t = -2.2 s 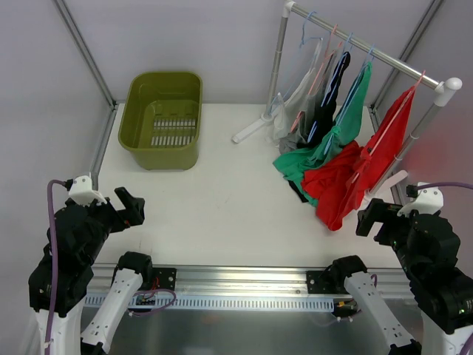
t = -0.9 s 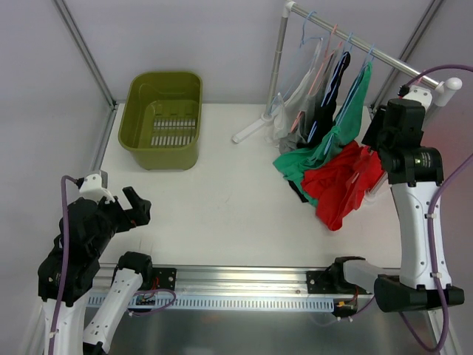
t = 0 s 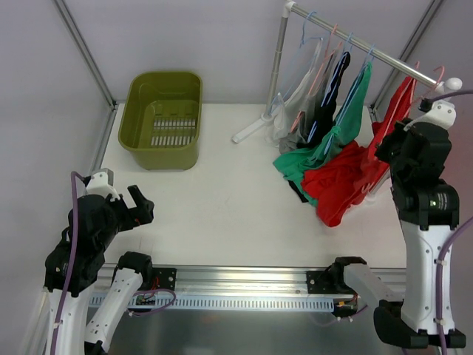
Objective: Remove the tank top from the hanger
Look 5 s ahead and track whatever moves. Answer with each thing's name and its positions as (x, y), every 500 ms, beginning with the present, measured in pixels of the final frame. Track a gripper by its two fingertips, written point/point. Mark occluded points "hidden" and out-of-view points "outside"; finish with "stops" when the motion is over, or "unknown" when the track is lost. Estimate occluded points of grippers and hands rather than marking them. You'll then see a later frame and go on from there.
red tank top: (355, 167) (354, 182) (346, 201) (327, 212) (279, 196) (275, 185) (268, 184) (268, 193) (272, 201) stops
pink wire hanger: (399, 124) (392, 163) (384, 189) (368, 190) (301, 144) (298, 146) (298, 162) (346, 186) (384, 151) (390, 115) (390, 100)
robot's left gripper: (123, 208)/(152, 202) (127, 198)/(156, 192) (164, 145)/(183, 155) (197, 106)/(210, 129) (205, 103)/(225, 127) (229, 109)/(249, 123) (214, 110)/(215, 110) (209, 130)/(209, 130) (211, 171)/(234, 180) (187, 182)/(209, 195) (183, 189)/(205, 203)
robot's right gripper: (388, 137)/(388, 137) (385, 185)/(385, 185) (372, 227)/(372, 227) (375, 233)/(375, 233) (301, 159)/(301, 159) (305, 168)/(305, 168) (305, 186)/(305, 186) (345, 217)/(345, 217) (384, 175)/(384, 175) (373, 118)/(373, 118) (374, 111)/(374, 111)

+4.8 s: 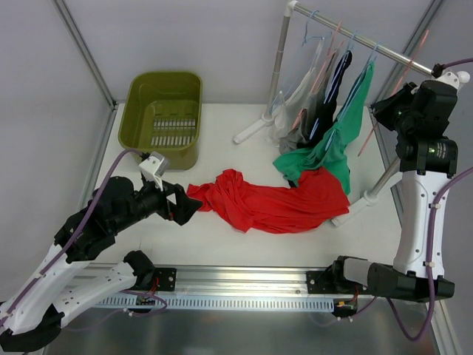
red tank top: (272, 202) (272, 202) (272, 202) (274, 202) (280, 203) (262, 208) (233, 170) (194, 96) (161, 78) (165, 96) (168, 111)
pink wire hanger: (393, 93) (383, 112) (375, 110) (382, 113) (382, 114) (378, 115) (377, 113) stops
robot's left gripper: (180, 187)/(202, 202) (186, 187)/(209, 201) (231, 185)/(253, 197) (269, 198)/(286, 217) (277, 214)/(279, 216) (262, 217)/(263, 218) (238, 144)/(239, 145) (153, 7)/(154, 7) (151, 31)/(152, 31) (153, 65)/(163, 63) (130, 74)/(157, 64)
robot's right gripper: (379, 104)/(379, 104) (363, 121)/(368, 125) (365, 141)/(389, 158) (363, 183)/(394, 195) (350, 193)/(381, 198) (352, 194)/(385, 199) (355, 194)/(387, 200) (354, 195)/(387, 199) (341, 200)/(371, 198) (339, 196)/(367, 197) (329, 146)/(352, 150)

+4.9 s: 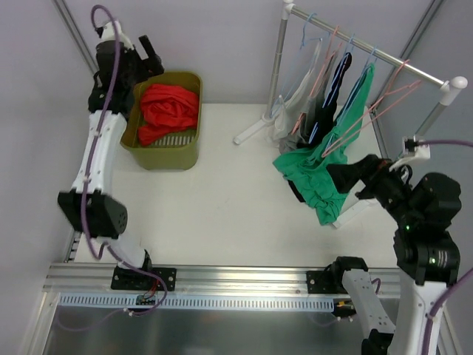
green tank top: (325, 157) (325, 157) (325, 157) (328, 158) (330, 158) (325, 163) (320, 175) (307, 192) (300, 203) (300, 203) (296, 197)
blue wire hanger: (350, 101) (350, 101) (350, 101) (357, 101) (363, 102) (355, 121) (347, 172) (327, 181) (314, 186) (315, 186) (310, 186)
robot's left gripper: (132, 67)/(159, 58) (165, 155)/(188, 150) (163, 172)/(187, 176) (165, 182)/(189, 186) (164, 181)/(188, 186) (160, 180)/(185, 184) (167, 150)/(188, 162) (252, 148)/(266, 180) (268, 130)/(274, 139) (264, 133)/(272, 143) (256, 123)/(256, 123)
robot's right gripper: (329, 165)/(353, 166) (342, 101)/(363, 111) (340, 102)/(351, 106) (345, 109)/(345, 109) (347, 108)/(347, 108) (339, 136)/(339, 136) (334, 200)/(334, 200) (334, 246)/(334, 246) (319, 219)/(319, 219) (320, 219)/(320, 219) (314, 218)/(314, 218)

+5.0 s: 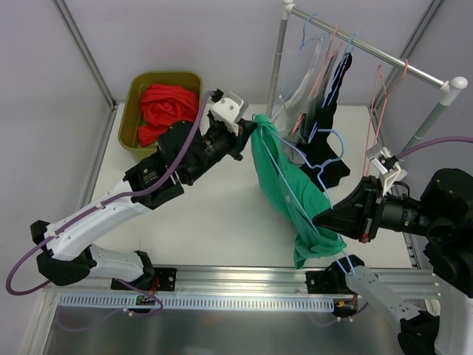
pink wire hanger: (378, 115) (377, 115) (377, 115) (377, 115) (377, 115) (377, 115) (377, 115) (387, 120) stops
green tank top: (296, 197) (278, 189) (277, 210) (274, 212) stops
blue wire hanger: (310, 186) (294, 189) (298, 119) (342, 111) (353, 120) (354, 111) (362, 105) (380, 116) (378, 113) stops
robot's left gripper: (256, 122)/(256, 123) (191, 104)/(192, 104) (231, 180)/(231, 180) (229, 212)/(229, 212) (220, 210)/(221, 211) (199, 199)/(221, 208) (187, 213)/(207, 227) (186, 213)/(206, 227) (187, 214)/(207, 228) (187, 214)/(207, 227) (224, 196)/(248, 208)
robot's right gripper: (313, 218)/(313, 218) (311, 231)/(311, 231) (292, 167)/(292, 167) (314, 138)/(314, 138) (332, 158)/(332, 158) (331, 140)/(331, 140) (346, 110)/(346, 110) (363, 124)/(363, 124) (361, 117)/(361, 117) (350, 121)/(362, 128) (353, 137)/(379, 148)

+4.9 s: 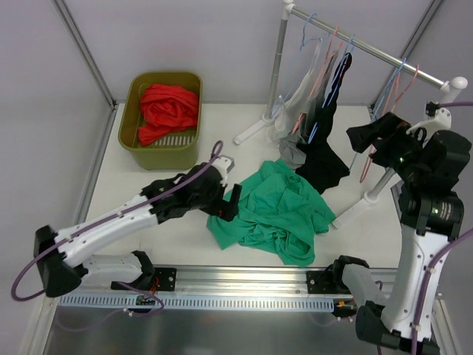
green tank top: (273, 212) (273, 212) (276, 209) (275, 205) (276, 208) (267, 218) (234, 151) (178, 77) (165, 120) stops
robot's left gripper: (214, 200)/(238, 211) (267, 215)/(281, 237) (274, 206)/(282, 231) (271, 188)/(279, 212) (276, 190)/(285, 209) (266, 219)/(266, 220) (231, 120)/(233, 121) (159, 42)/(160, 42) (144, 88)/(170, 79) (140, 139)/(166, 134) (150, 175)/(176, 179)
robot's right gripper: (350, 129)/(374, 140) (370, 185)/(404, 195) (352, 188)/(384, 194) (350, 187)/(381, 192) (338, 186)/(367, 187) (337, 188)/(367, 187) (339, 187)/(368, 186) (338, 187)/(368, 186) (328, 181)/(354, 177) (329, 99)/(348, 105) (322, 89)/(338, 95)

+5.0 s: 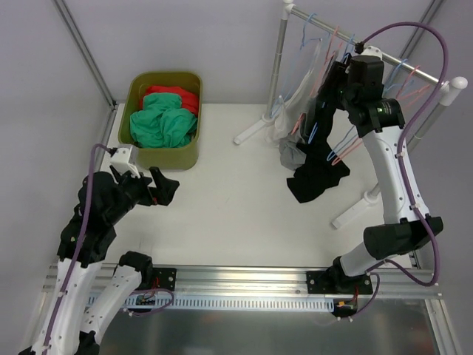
black tank top: (321, 148) (324, 149) (328, 150) (316, 165) (305, 202) (300, 213) (290, 200) (270, 201) (271, 222) (264, 226) (261, 226)
blue wire hanger: (331, 89) (342, 93) (355, 98) (335, 147) (318, 191) (313, 202) (302, 198) (293, 212) (330, 141) (371, 117) (386, 164)
robot's left gripper: (152, 178)/(178, 181) (159, 192)/(184, 193) (163, 192)/(187, 194) (171, 174)/(193, 182) (233, 152)/(246, 176) (264, 148)/(272, 159) (243, 127)/(243, 128) (211, 121)/(211, 122) (242, 199)/(242, 199) (223, 203)/(223, 203) (198, 207)/(199, 207)
robot's right gripper: (322, 90)/(336, 95) (334, 93)/(334, 93) (344, 101)/(344, 101) (322, 164)/(322, 164) (324, 237)/(324, 237) (321, 235)/(321, 235) (314, 228)/(314, 228) (314, 250)/(314, 250) (315, 165)/(315, 165) (371, 140)/(371, 140) (362, 184)/(362, 184)

